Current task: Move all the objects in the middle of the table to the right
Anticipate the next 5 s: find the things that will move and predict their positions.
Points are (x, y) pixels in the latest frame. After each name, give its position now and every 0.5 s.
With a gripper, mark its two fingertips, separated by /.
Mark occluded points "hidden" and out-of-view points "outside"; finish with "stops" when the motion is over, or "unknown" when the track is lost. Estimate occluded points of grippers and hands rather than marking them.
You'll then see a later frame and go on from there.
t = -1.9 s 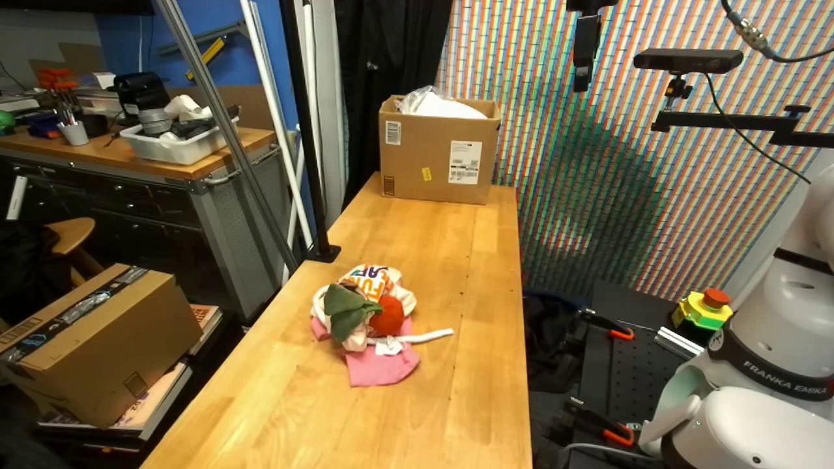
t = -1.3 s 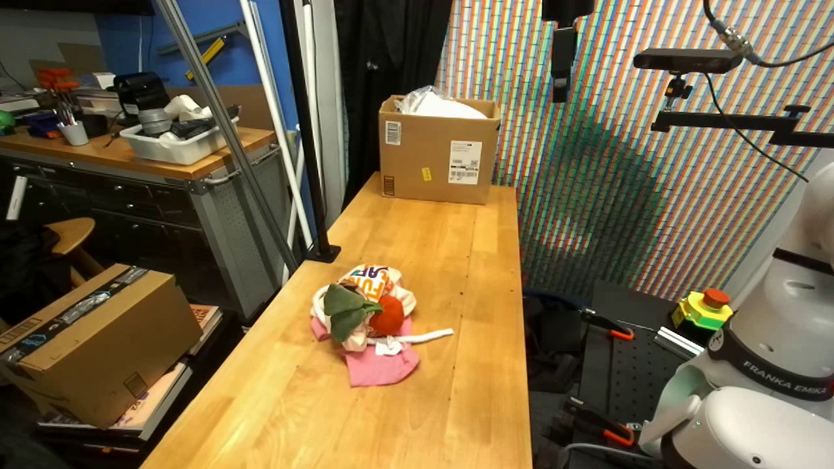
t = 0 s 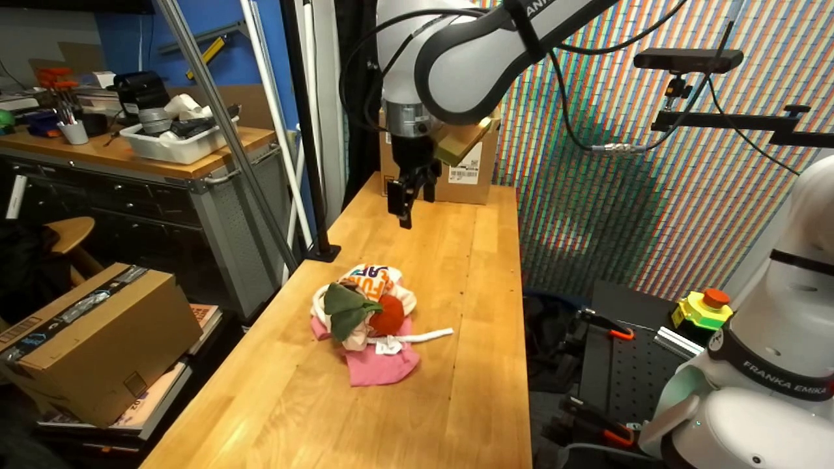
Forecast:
red plush radish with green leaves: (365, 313) (365, 313) (365, 313) (365, 313) (365, 313) (365, 313) (365, 312) (363, 306) (366, 289) (393, 250) (415, 188)
pink cloth: (371, 341) (371, 341) (371, 341) (371, 341) (371, 341) (371, 341) (371, 341) (370, 334) (369, 325) stops
gripper: (428, 200)/(407, 225) (412, 234)/(394, 261) (399, 261)/(382, 290) (397, 278)/(379, 305) (400, 291)/(385, 317) (398, 300)/(391, 329) (395, 294)/(393, 326) (392, 296)/(390, 318) (390, 281)/(389, 288) (423, 243)/(422, 248) (437, 176)/(436, 181)

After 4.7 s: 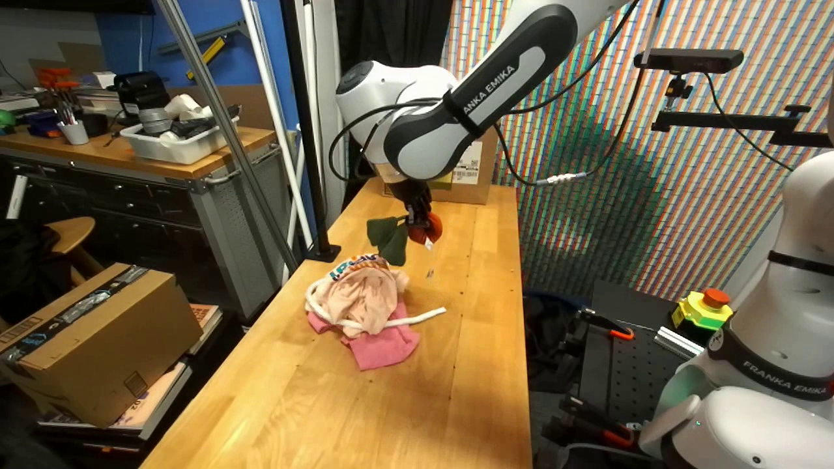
red plush radish with green leaves: (404, 234) (420, 165) (439, 148) (459, 134) (465, 154) (469, 181) (473, 209) stops
gripper: (430, 223)/(429, 228) (443, 156)/(441, 161) (472, 130)/(469, 134) (481, 133)/(477, 136) (489, 141)/(474, 152) (483, 146)/(459, 166) (449, 161)/(425, 182) (419, 177)/(399, 200) (396, 203)/(388, 228) (380, 232)/(381, 257) (371, 242)/(371, 268)

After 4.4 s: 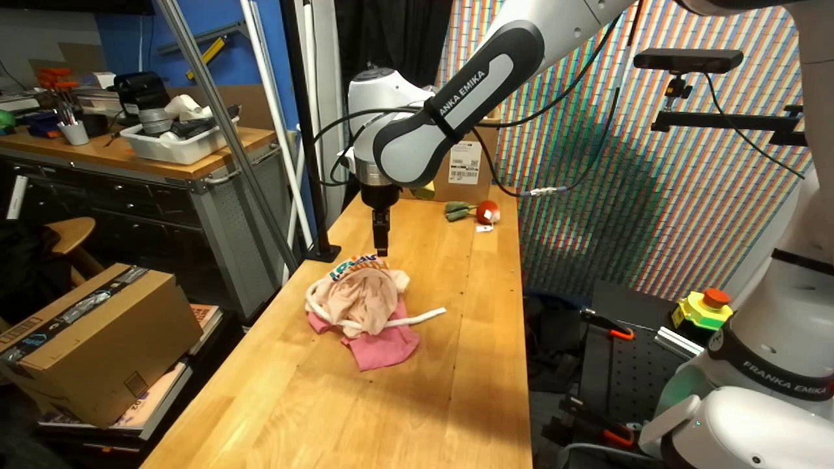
peach cloth with colorful print: (360, 294) (360, 294) (360, 294) (360, 294) (360, 294) (360, 294) (359, 290) (357, 272) (358, 241) (362, 205) (366, 169)
white rope: (362, 311) (362, 311) (362, 311) (362, 311) (362, 311) (362, 311) (362, 310) (361, 307) (360, 303) (358, 299) (356, 295)
gripper: (383, 228)/(383, 254) (372, 240)/(372, 266) (377, 256)/(375, 281) (376, 270)/(375, 296) (368, 259)/(366, 288) (374, 266)/(372, 289) (370, 263)/(370, 268) (365, 235)/(364, 237) (364, 180)/(363, 182) (367, 122)/(366, 125) (370, 113)/(368, 115)

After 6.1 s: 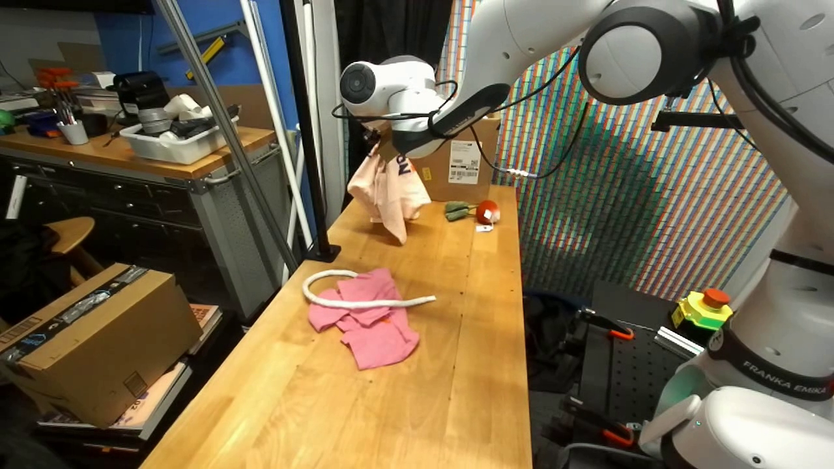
peach cloth with colorful print: (388, 189) (390, 220) stops
gripper: (395, 125)/(384, 135) (395, 126)/(374, 148) (382, 148)/(364, 173) (383, 189)/(371, 213) (373, 235)/(371, 260) (373, 271)/(379, 296) (371, 269)/(372, 297) (373, 278)/(371, 310) (366, 285)/(362, 318) stops

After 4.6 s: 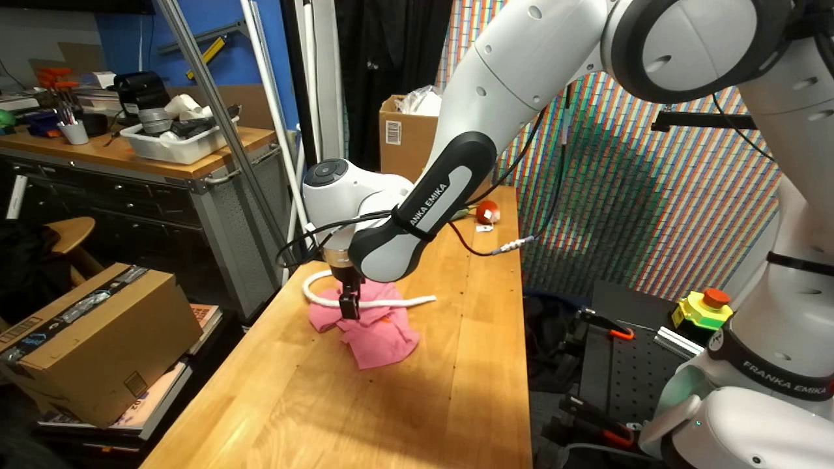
white rope: (356, 294) (356, 294) (356, 294) (355, 291) (351, 283) (347, 274) (339, 255) (327, 224) (308, 199) (293, 173) (299, 170)
gripper: (360, 283)/(356, 316) (362, 289)/(357, 322) (364, 289)/(359, 321) (364, 296)/(362, 310) (361, 296)/(360, 300) (350, 274)/(350, 277) (337, 244)/(337, 247) (325, 200)/(326, 203) (312, 154)/(313, 158) (303, 106)/(303, 109) (310, 109)/(311, 111)

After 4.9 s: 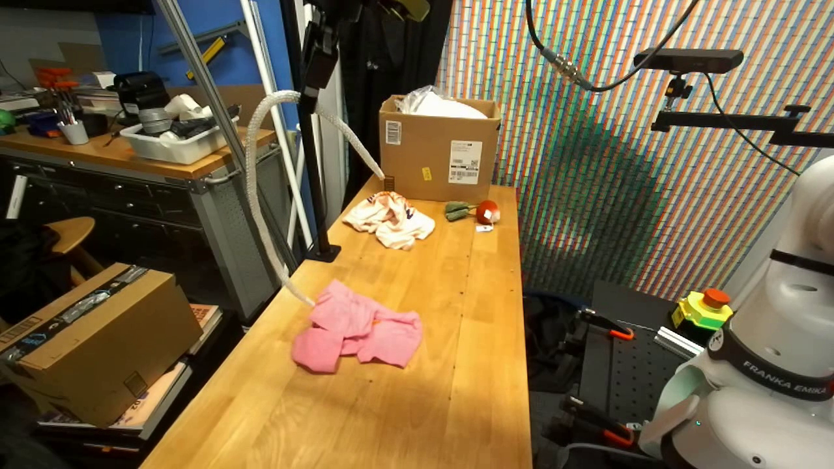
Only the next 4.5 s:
white rope: (292, 167) (344, 186) (407, 177) (445, 190) (464, 198) (482, 212) (494, 239) (492, 254) (479, 261) (468, 265)
gripper: (305, 107)/(306, 110) (355, 121)/(356, 124) (416, 124)/(417, 127) (458, 134)/(459, 137) (485, 147)/(486, 149) (499, 165)/(499, 167) (505, 190)/(506, 193) (504, 206)/(504, 209) (482, 212)/(481, 215) (459, 217)/(458, 220)

